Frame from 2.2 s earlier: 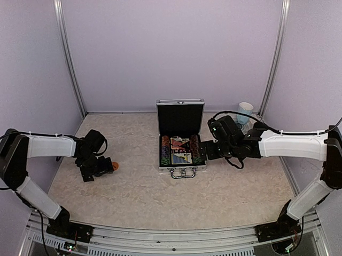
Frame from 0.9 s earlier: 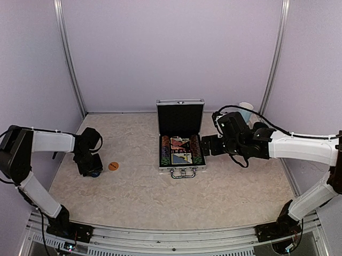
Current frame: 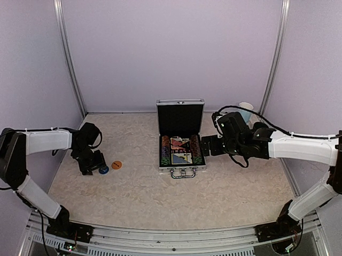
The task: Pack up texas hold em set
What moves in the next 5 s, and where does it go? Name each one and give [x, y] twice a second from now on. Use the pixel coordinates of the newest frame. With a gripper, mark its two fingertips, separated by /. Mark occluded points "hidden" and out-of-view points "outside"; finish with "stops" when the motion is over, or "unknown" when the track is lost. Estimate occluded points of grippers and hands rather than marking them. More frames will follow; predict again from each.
robot's left gripper: [93, 173]/[105, 168] [95, 172]/[108, 168] [97, 172]/[111, 169] [99, 171]/[111, 168] [100, 171]/[112, 168] [102, 170]/[113, 168] [103, 171]/[113, 169] [103, 171]/[114, 169] [105, 170]/[116, 168] [103, 168]/[116, 166] [97, 167]/[111, 165]

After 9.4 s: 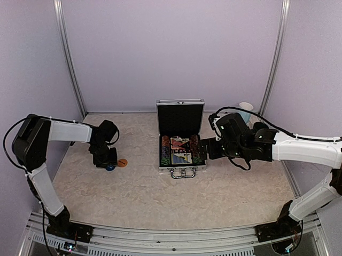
blue round button: [110, 167] [110, 168] [112, 162] [134, 154] [162, 153] [175, 158] stops
robot's left gripper: [106, 167]/[116, 165] [106, 167]/[115, 165] [108, 161]/[118, 160] [127, 153]/[137, 151] [157, 149]/[168, 148] [171, 156]/[182, 156] [169, 156]/[182, 156] [140, 147]/[159, 146] [112, 163]/[131, 162] [113, 163]/[130, 163] [115, 163]/[129, 162]
robot's right gripper: [196, 148]/[217, 144] [196, 148]/[218, 144] [196, 148]/[218, 144] [202, 150]/[224, 146] [211, 153]/[233, 151] [215, 151]/[237, 151] [214, 151]/[236, 151] [214, 151]/[236, 150] [212, 153]/[233, 151] stops

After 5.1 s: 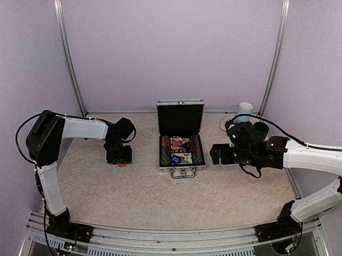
orange round button: [122, 163] [123, 163] [122, 162] [124, 159] [140, 148] [162, 147] [177, 153] [185, 158] [186, 160] stops
robot's left gripper: [116, 163]/[129, 162] [118, 163]/[129, 162] [118, 163]/[128, 162] [118, 158]/[129, 158] [135, 148]/[146, 147] [158, 145]/[170, 145] [181, 152]/[192, 152] [185, 158]/[196, 158] [184, 157]/[195, 157] [182, 157]/[195, 157] [168, 154]/[189, 154]
robot's right gripper: [211, 152]/[232, 151] [211, 152]/[232, 150] [210, 149]/[232, 148] [210, 149]/[232, 148] [213, 149]/[235, 148] [219, 153]/[241, 153] [224, 150]/[246, 152] [226, 151]/[248, 153] [226, 151]/[248, 153] [226, 151]/[248, 153] [226, 155]/[247, 156]

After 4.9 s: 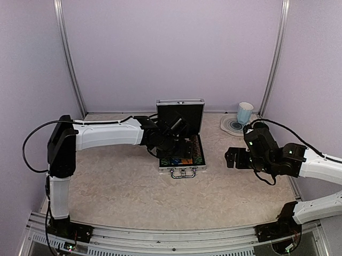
aluminium poker case: [181, 137] [181, 137] [181, 137] [181, 137] [181, 137] [181, 137] [181, 138] [182, 146] [182, 152] stops
robot's left gripper: [170, 155]/[191, 155] [156, 132]/[178, 132] [157, 95]/[175, 88] [156, 83]/[171, 79] [160, 86]/[168, 83] [162, 93]/[168, 90] [163, 99]/[169, 97] [166, 105]/[172, 103] [163, 105]/[170, 102] [175, 136]/[179, 135] [182, 157]/[182, 157]
robot's right gripper: [226, 154]/[247, 155] [222, 157]/[243, 158] [220, 160]/[239, 163] [216, 159]/[234, 162] [212, 151]/[222, 153] [206, 149]/[211, 152] [203, 150]/[205, 152] [202, 151]/[204, 154] [208, 164]/[209, 168] [216, 151]/[221, 155] [205, 163]/[213, 165]

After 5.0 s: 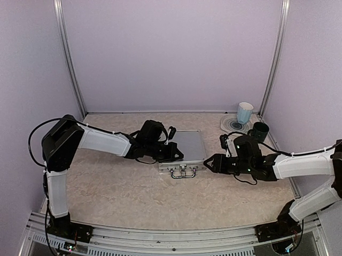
robot's left gripper: [182, 157]/[182, 157] [173, 155]/[173, 155] [165, 151]/[165, 151] [164, 151]/[164, 151] [163, 150]/[163, 150] [163, 150]/[163, 150] [161, 150]/[161, 150] [157, 149]/[157, 148] [151, 142]/[155, 140] [147, 143]/[153, 141] [141, 148]/[157, 141]
robot's right gripper: [204, 163]/[211, 164] [185, 165]/[194, 166] [179, 172]/[188, 172] [175, 174]/[186, 174] [174, 174]/[185, 174] [173, 168]/[184, 169] [189, 166]/[189, 166] [183, 173]/[183, 173] [185, 173]/[185, 173] [185, 173]/[185, 173] [185, 152]/[199, 146]

